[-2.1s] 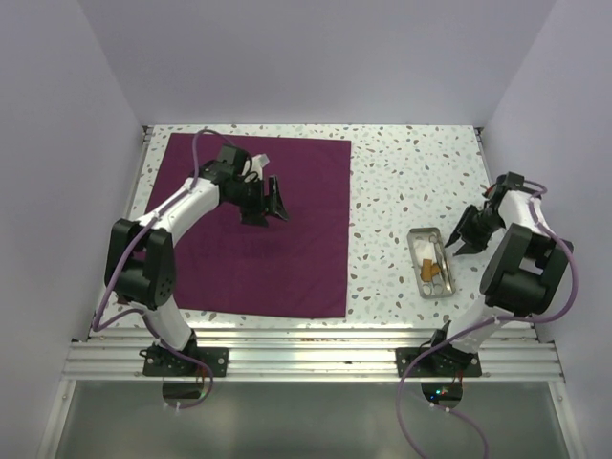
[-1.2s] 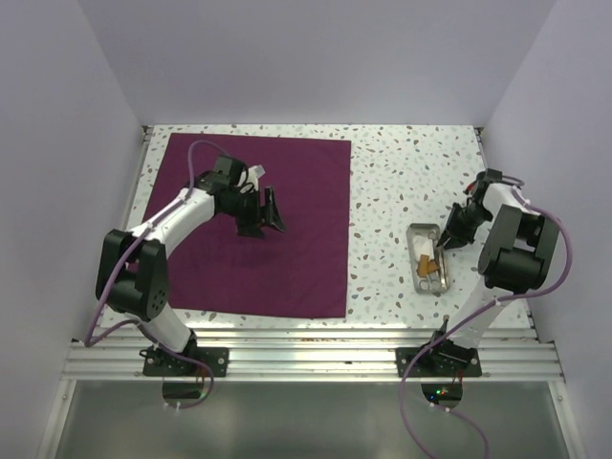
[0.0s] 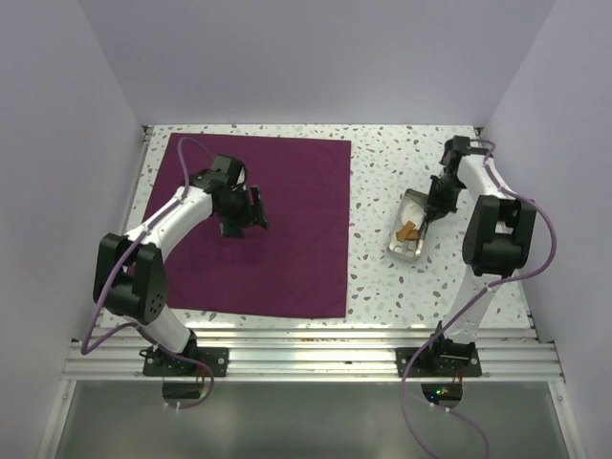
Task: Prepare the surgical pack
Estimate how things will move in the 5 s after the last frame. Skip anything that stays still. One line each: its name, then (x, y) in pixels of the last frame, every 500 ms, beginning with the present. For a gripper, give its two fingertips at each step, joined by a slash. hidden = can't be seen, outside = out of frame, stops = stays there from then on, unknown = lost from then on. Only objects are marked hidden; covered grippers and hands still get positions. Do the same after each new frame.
purple cloth: (251, 226) (251, 226) (251, 226) (251, 226) (251, 226) (254, 226) (268, 226) (284, 231) (287, 232) (291, 233) (293, 233)
metal instrument tray: (409, 225) (315, 217) (266, 246) (260, 249) (261, 249) (264, 248) (279, 248) (292, 255) stops
robot's left gripper: (245, 235)/(267, 228) (222, 234)/(246, 225) (206, 241)/(230, 229) (205, 243)/(229, 231) (206, 235)/(235, 222) (207, 220)/(238, 207) (207, 217)/(238, 205) (216, 217)/(246, 207) (221, 234)/(250, 226) (222, 230)/(251, 224) (210, 220)/(239, 211)
robot's right gripper: (427, 221)/(427, 221) (339, 213)/(339, 213) (284, 242)/(285, 242) (271, 230)/(290, 233) (300, 204)/(326, 197) (307, 215)/(331, 205) (335, 216)/(362, 212) (362, 246)/(393, 244) (343, 199)/(372, 193) (348, 222)/(376, 218) (338, 228)/(366, 224)

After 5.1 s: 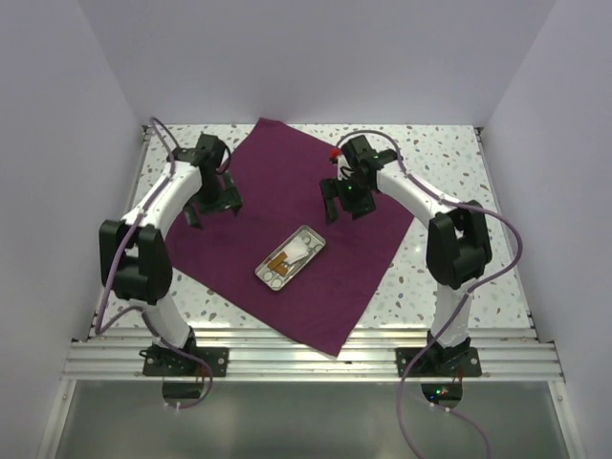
metal instrument tray: (291, 257) (291, 257) (290, 258) (283, 243) (290, 238) (295, 234) stops
robot's left gripper: (204, 228)/(235, 215) (208, 261)/(238, 245) (209, 258)/(239, 241) (204, 241)/(235, 223) (189, 229)/(221, 210) (187, 227)/(222, 212) (196, 227)/(229, 213) (198, 227)/(232, 215) (198, 226)/(232, 216) (199, 224)/(233, 214) (210, 235)/(242, 221)
robot's right gripper: (327, 224)/(351, 219) (311, 236)/(326, 231) (315, 239)/(321, 237) (319, 239)/(319, 239) (327, 233)/(328, 233) (331, 230)/(332, 230) (331, 230)/(332, 230) (331, 230)/(332, 230) (331, 230)/(332, 230) (325, 234)/(347, 229) (345, 302)/(370, 301)

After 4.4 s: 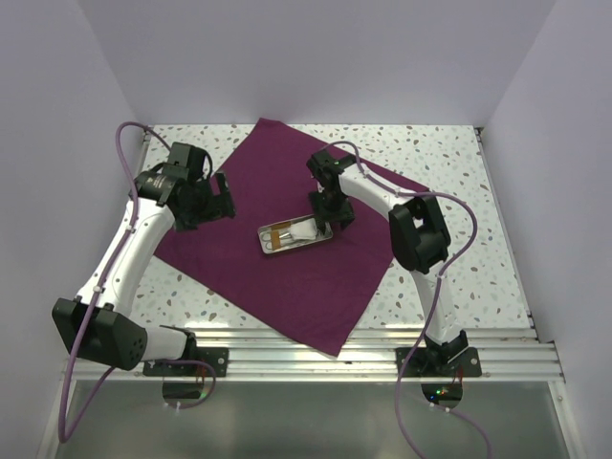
purple cloth: (293, 233) (293, 233) (293, 233) (293, 233) (292, 232) (288, 223) (286, 214) (285, 207) stops
robot's left gripper: (198, 226)/(232, 215) (207, 226)/(239, 214) (214, 240)/(244, 224) (213, 239)/(243, 222) (213, 238)/(243, 221) (212, 226)/(242, 209) (208, 221)/(240, 206) (210, 222)/(242, 207) (210, 222)/(242, 207) (211, 222)/(242, 208) (208, 229)/(239, 214)
robot's right gripper: (325, 233)/(342, 228) (342, 279)/(368, 276) (334, 320)/(354, 325) (330, 323)/(346, 330) (330, 334)/(339, 337) (314, 303)/(314, 303) (303, 228)/(303, 228) (296, 187)/(296, 187) (293, 183)/(294, 183) (293, 175)/(293, 175) (292, 182)/(292, 182)

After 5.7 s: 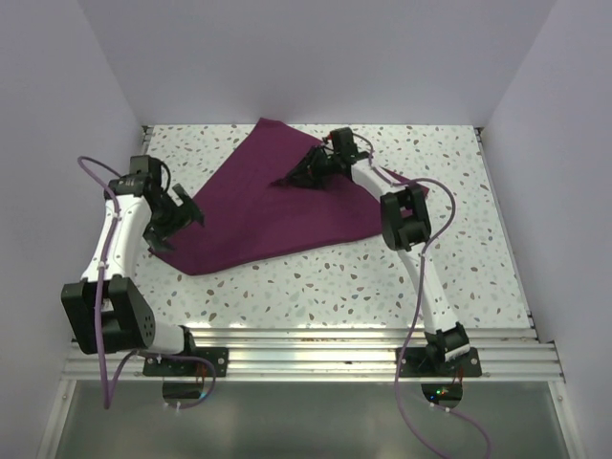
purple cloth: (285, 203) (285, 203) (285, 203) (285, 203) (285, 203) (285, 203) (290, 200) (303, 196) (310, 193) stops
robot's left gripper: (174, 248)/(201, 226) (156, 258)/(177, 236) (146, 261)/(163, 242) (146, 263)/(162, 246) (151, 258)/(158, 252) (156, 249)/(156, 249) (168, 211)/(168, 211) (243, 170)/(243, 170) (281, 171)/(281, 171) (299, 175)/(299, 175) (308, 180)/(308, 180)
robot's right gripper: (287, 176)/(292, 184) (281, 177)/(283, 179) (263, 202)/(263, 202) (271, 197)/(271, 197) (270, 200)/(270, 200) (270, 200)/(270, 200) (271, 201)/(271, 201) (272, 200)/(272, 200) stops

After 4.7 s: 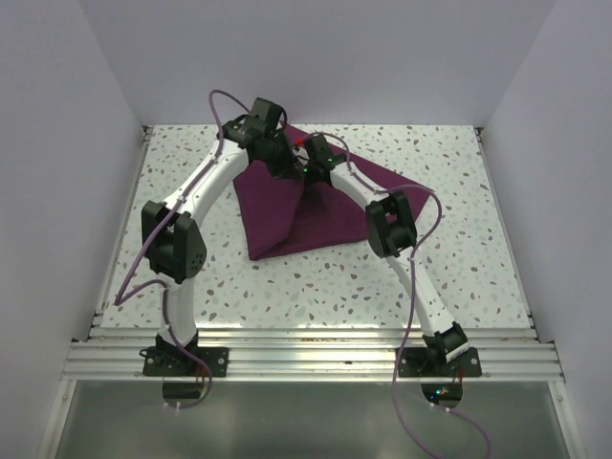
robot's left gripper: (303, 176)/(303, 176) (313, 183)/(313, 183) (314, 183)/(314, 183) (312, 180)/(312, 180) (315, 185)/(315, 185) (299, 189)/(319, 179) (287, 221)/(289, 220) (284, 243)/(284, 243) (255, 201)/(261, 198) (241, 179)/(241, 179) (242, 188)/(242, 188)
robot's right gripper: (276, 200)/(276, 200) (276, 200)/(276, 200) (276, 201)/(276, 201) (280, 192)/(280, 192) (295, 178)/(295, 178) (325, 166)/(325, 166) (311, 195)/(311, 195) (315, 204)/(315, 204) (321, 203)/(321, 203) (334, 195)/(334, 195) (354, 192)/(354, 192)

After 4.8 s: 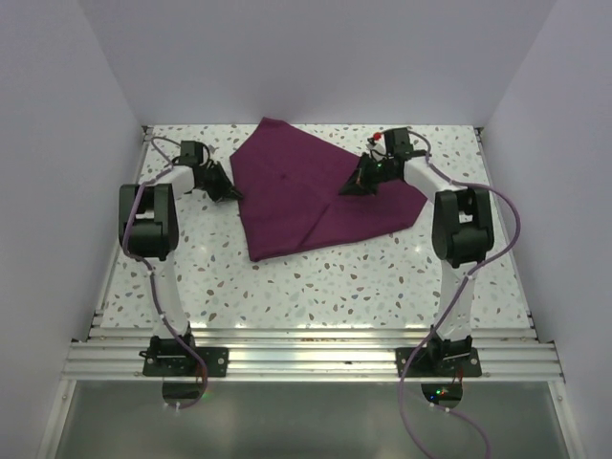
purple cloth: (313, 193) (313, 193) (313, 193) (313, 193) (309, 192) (295, 190) (288, 190) stops
robot's left gripper: (242, 196)/(242, 196) (244, 178)/(244, 178) (242, 173)/(242, 173) (249, 186)/(249, 186) (280, 201)/(280, 201) (270, 205)/(270, 205) (233, 238)/(233, 238) (234, 250)/(234, 250) stops
robot's right gripper: (341, 193)/(341, 193) (399, 193)/(403, 198) (417, 193)/(430, 202) (426, 193)/(427, 194) (401, 178)/(401, 178) (325, 144)/(325, 144) (279, 162)/(279, 162) (259, 174)/(259, 174) (251, 175)/(251, 175) (243, 185)/(243, 185) (237, 200)/(242, 201)

